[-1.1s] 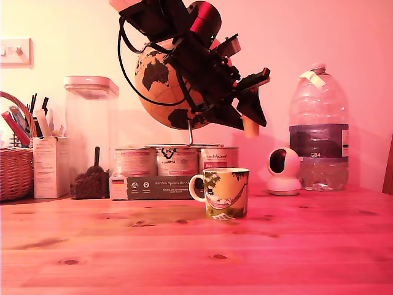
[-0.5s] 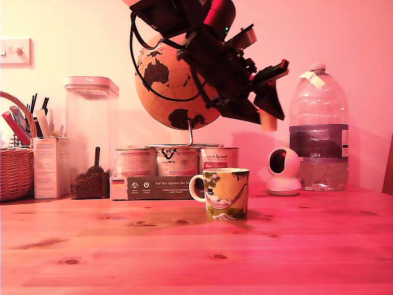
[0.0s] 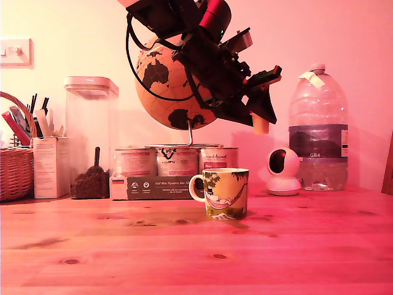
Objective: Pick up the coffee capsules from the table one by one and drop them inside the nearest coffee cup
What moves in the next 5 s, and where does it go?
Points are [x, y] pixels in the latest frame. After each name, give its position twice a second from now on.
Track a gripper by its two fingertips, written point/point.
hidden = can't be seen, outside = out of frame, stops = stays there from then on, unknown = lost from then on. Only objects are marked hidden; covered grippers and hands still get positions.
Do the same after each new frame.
beige coffee capsule: [260, 123] [248, 111] [222, 114] [209, 129] [208, 129] [213, 126] [222, 128] [222, 146] [220, 160] [219, 161] hidden
gripper: [261, 126]/[275, 122] [251, 111]/[266, 107] [220, 113]/[234, 110] [209, 129]/[224, 127] [208, 133]/[222, 131] [212, 117]/[226, 114] [221, 140]/[235, 137] [222, 160]/[236, 159] [220, 166]/[234, 165] [216, 166]/[233, 165] [207, 165]/[240, 164]

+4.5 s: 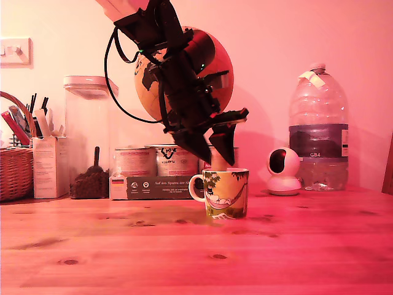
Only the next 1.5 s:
gripper: [216, 166]/[233, 165] [207, 165]/[240, 164] [218, 156]/[231, 156] [217, 93]/[217, 93]

